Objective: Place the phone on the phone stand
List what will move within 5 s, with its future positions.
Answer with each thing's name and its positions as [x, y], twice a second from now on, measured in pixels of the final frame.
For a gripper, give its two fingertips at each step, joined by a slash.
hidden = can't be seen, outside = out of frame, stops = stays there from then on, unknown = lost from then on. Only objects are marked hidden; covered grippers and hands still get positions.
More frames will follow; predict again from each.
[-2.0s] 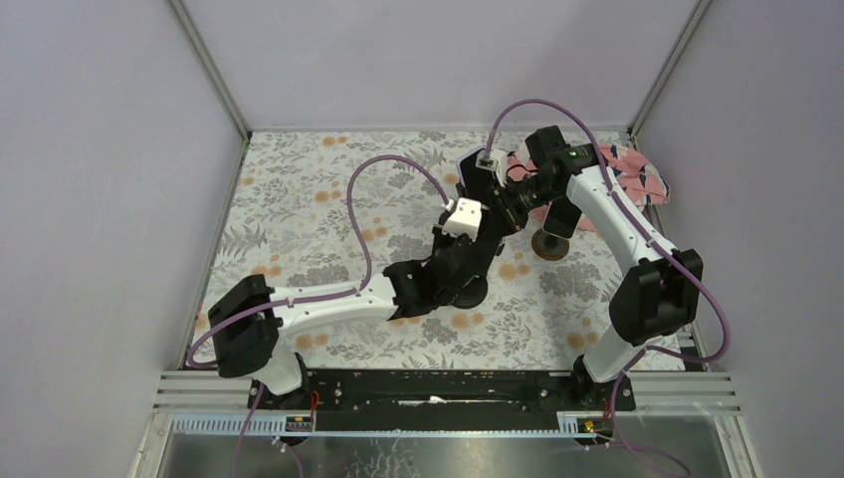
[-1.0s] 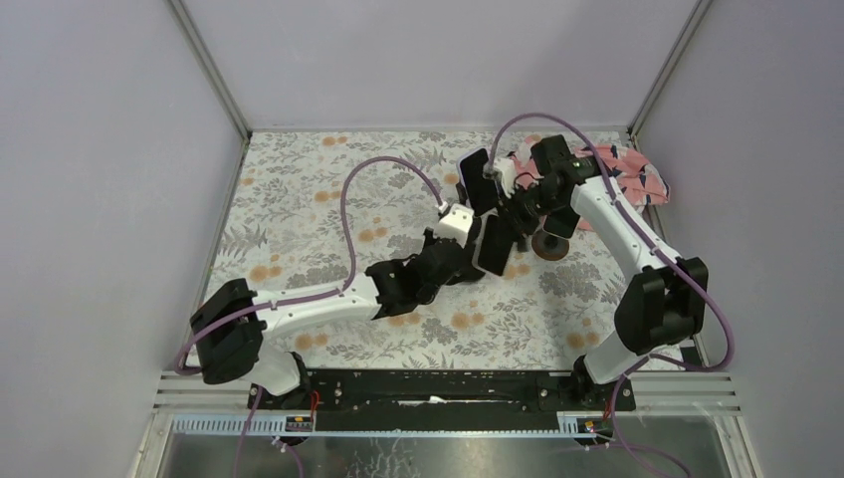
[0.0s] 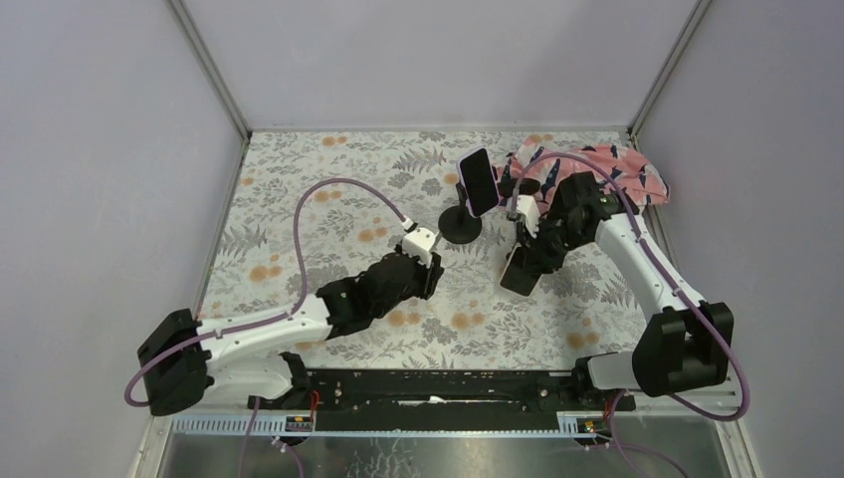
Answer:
black phone with light-coloured edge: [522, 268] [513, 301] stops
black round-base phone stand: hidden hidden hidden hidden hidden [526, 232] [525, 232] [527, 232] [534, 202] [531, 160] [511, 187]
robot's left gripper: [432, 262]/[444, 268] [427, 283]/[445, 296] [427, 285]/[445, 298] [423, 281]/[441, 295] [415, 275]/[434, 291] [411, 275]/[431, 290] [407, 275]/[427, 290] [406, 275]/[427, 290] [404, 276]/[425, 292] [401, 267]/[425, 288] [402, 262]/[422, 288]
robot's right gripper: [523, 271]/[524, 268] [513, 304]/[513, 301] [514, 304]/[521, 294] [524, 270]/[539, 245] [515, 250]/[538, 231] [514, 220]/[529, 216] [513, 214]/[532, 210] [520, 218]/[525, 217] [524, 197]/[530, 196] [540, 163]/[546, 160] [510, 240]/[509, 233]

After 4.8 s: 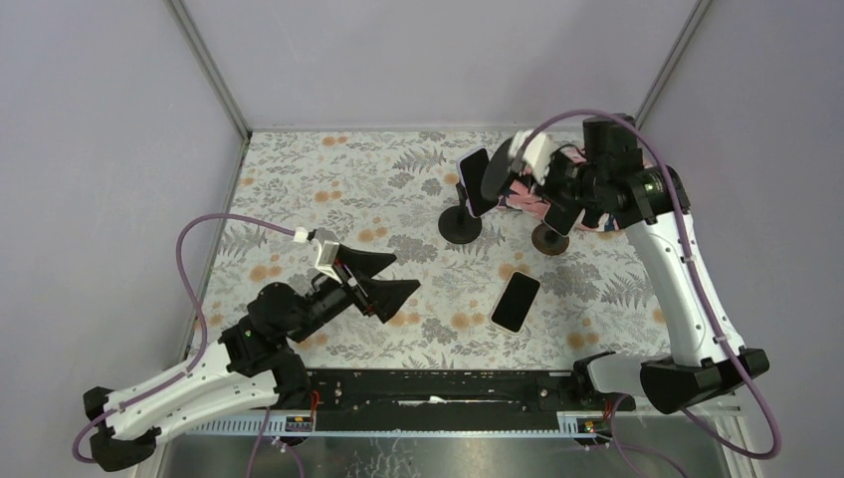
black round-base phone stand: [520, 172] [496, 214] [472, 256] [459, 279] [453, 282] [438, 287] [441, 307] [443, 300] [443, 292] [440, 280] [433, 273]
robot's left gripper: [399, 260]/[421, 283] [410, 285]/[432, 302] [406, 293]/[432, 312] [410, 285]/[433, 295] [421, 283]/[425, 285] [410, 289]/[413, 290] [420, 305]/[422, 306] [429, 295]/[430, 296] [427, 293]/[428, 293] [428, 280]/[429, 279] [413, 265]/[421, 258]
robot's right gripper: [529, 190]/[531, 183] [493, 276]/[491, 269] [469, 286]/[469, 281] [459, 293]/[460, 289] [452, 297]/[455, 290] [456, 273]/[455, 245] [513, 321]/[496, 282] [484, 315]/[470, 285] [469, 297]/[467, 286] [464, 269]/[466, 258] [438, 267]/[440, 258]

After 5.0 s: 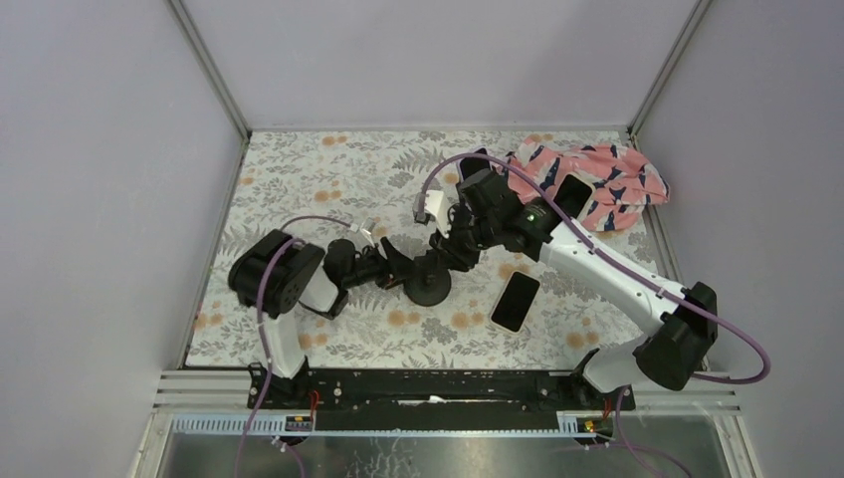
black round-base phone stand: [433, 272] [440, 280] [443, 294] [443, 297] [440, 299] [436, 286] [431, 260] [430, 254] stops
robot's left gripper: [417, 269]/[424, 262] [382, 244]/[396, 241] [376, 253]/[389, 257] [423, 291]/[435, 318] [455, 293]/[456, 295] [436, 267]/[440, 270] [429, 244]/[433, 244] [402, 259]/[434, 255] [423, 284]/[447, 297] [494, 311]/[528, 327] [493, 310]/[525, 326]
robot's right gripper: [438, 266]/[441, 257] [438, 285]/[442, 260] [483, 276]/[492, 242] [492, 286]/[499, 256] [495, 288]/[501, 257] [497, 288]/[505, 259] [500, 288]/[508, 260] [503, 287]/[514, 259] [510, 281]/[525, 254] [530, 262]/[557, 242] [538, 257]/[568, 242]

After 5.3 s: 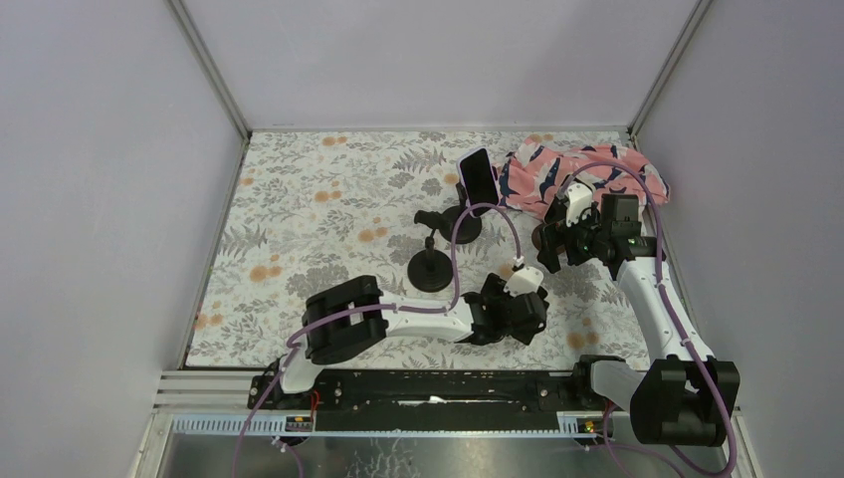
black phone with light-coloured edge: [516, 301] [517, 299] [518, 298] [519, 298] [520, 299] [519, 299] [518, 298] [517, 298] [513, 300] [500, 308] [498, 311]
robot's left gripper: [493, 304]/[525, 321] [495, 301]/[523, 324] [489, 298]/[516, 320] [493, 302]/[511, 317] [481, 310]/[483, 312] [494, 293]/[522, 315] [497, 292]/[525, 314] [494, 298]/[520, 320] [494, 300]/[516, 320] [471, 315]/[491, 336] [468, 314]/[489, 338]
robot's right gripper: [538, 257]/[569, 242] [538, 257]/[568, 242] [538, 257]/[568, 242] [538, 257]/[568, 242] [522, 268]/[545, 255] [520, 267]/[543, 255] [530, 261]/[556, 249] [536, 257]/[566, 250] stops

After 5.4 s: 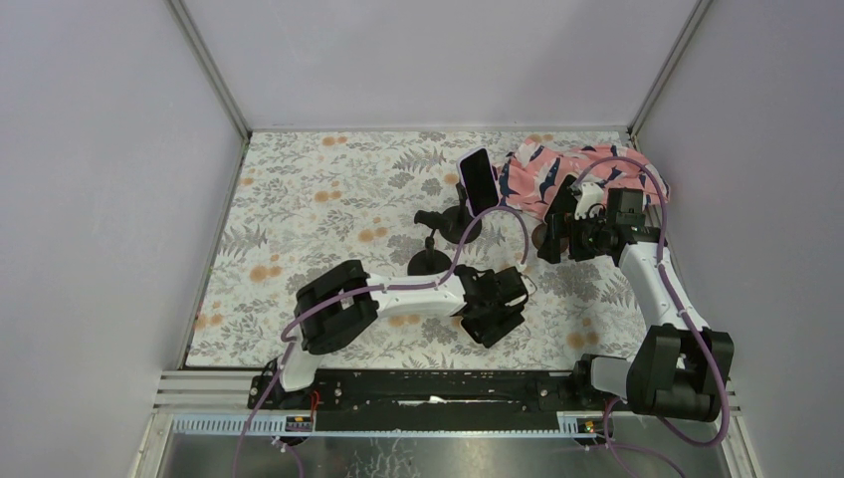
black phone with light-coloured edge: [497, 313] [496, 312] [491, 311] [480, 309] [488, 301] [488, 300] [492, 300] [497, 299] [500, 297] [505, 297] [506, 297]
robot's left gripper: [467, 315]/[486, 340] [468, 316]/[485, 339] [467, 312]/[487, 332] [456, 309]/[478, 327] [464, 300]/[487, 315] [465, 305]/[487, 319] [471, 307]/[493, 318] [477, 308]/[498, 317] [479, 309]/[500, 316] [486, 311]/[508, 318] [492, 311]/[513, 318]
robot's right gripper: [539, 253]/[569, 247] [537, 253]/[566, 247] [525, 261]/[550, 258] [518, 261]/[538, 262] [513, 261]/[529, 266] [526, 269]/[546, 249] [515, 262]/[532, 258] [502, 276]/[522, 273] [504, 282]/[523, 280] [502, 285]/[517, 283] [506, 278]/[511, 278]

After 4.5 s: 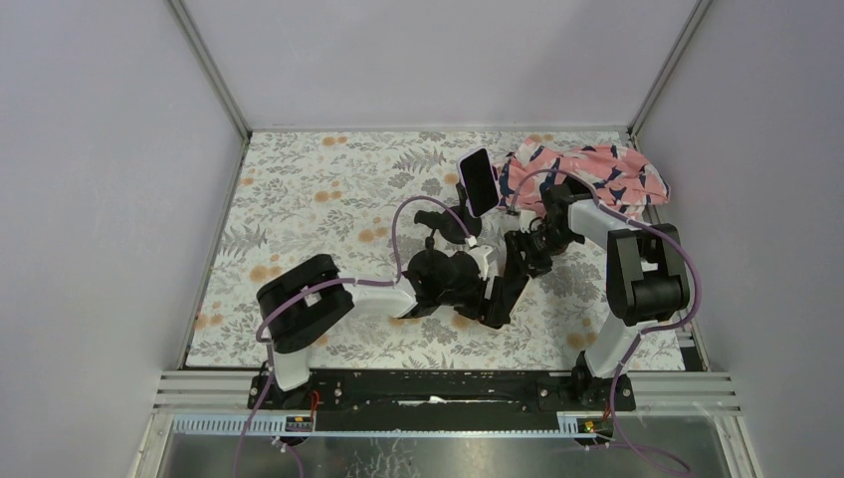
robot's left gripper: [488, 311]/[509, 318] [492, 311]/[514, 318] [492, 313]/[513, 323] [476, 329]/[500, 346] [445, 296]/[466, 324] [461, 302]/[475, 329] [492, 304]/[497, 314] [496, 314]/[497, 314] [490, 311]/[490, 312] [490, 313]/[491, 314] [470, 295]/[476, 315]
robot's right gripper: [503, 284]/[516, 283] [506, 277]/[511, 277] [508, 275]/[511, 276] [515, 262]/[517, 262] [519, 257]/[520, 255] [506, 276]/[506, 273] [504, 279]/[503, 275] [504, 292]/[498, 272] [498, 306]/[489, 284] [491, 292]/[490, 289] [493, 295]/[492, 292]

